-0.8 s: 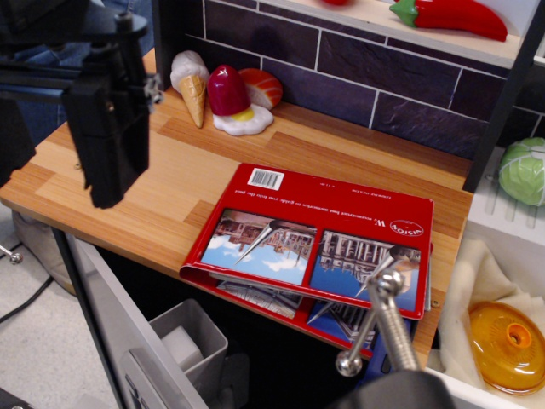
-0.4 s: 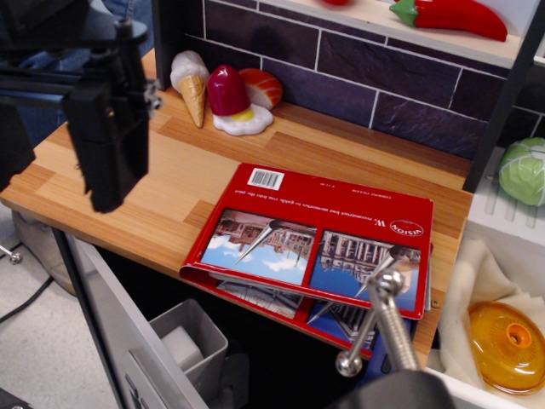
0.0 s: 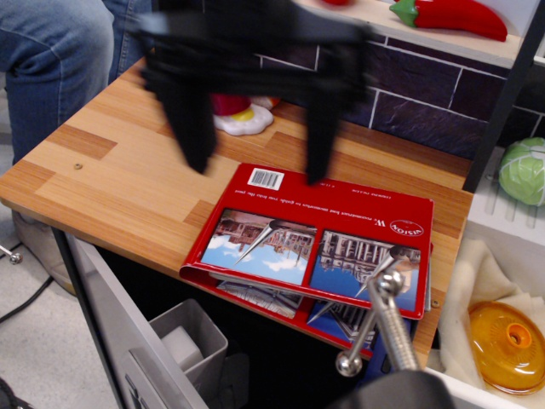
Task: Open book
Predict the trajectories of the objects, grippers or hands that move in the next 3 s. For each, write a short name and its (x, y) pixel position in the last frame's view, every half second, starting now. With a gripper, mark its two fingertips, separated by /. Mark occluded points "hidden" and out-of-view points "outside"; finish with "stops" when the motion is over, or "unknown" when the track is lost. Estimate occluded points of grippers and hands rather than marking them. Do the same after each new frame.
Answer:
red book: (315, 251) (315, 251) (315, 251) (314, 251) (308, 250) (273, 228) (251, 215)
black robot gripper: (200, 171)/(315, 182) (307, 218)/(400, 225) (379, 251)/(454, 258) (390, 265)/(453, 275) (358, 254)/(427, 276) (169, 174)/(248, 199) (55, 126)/(141, 153)

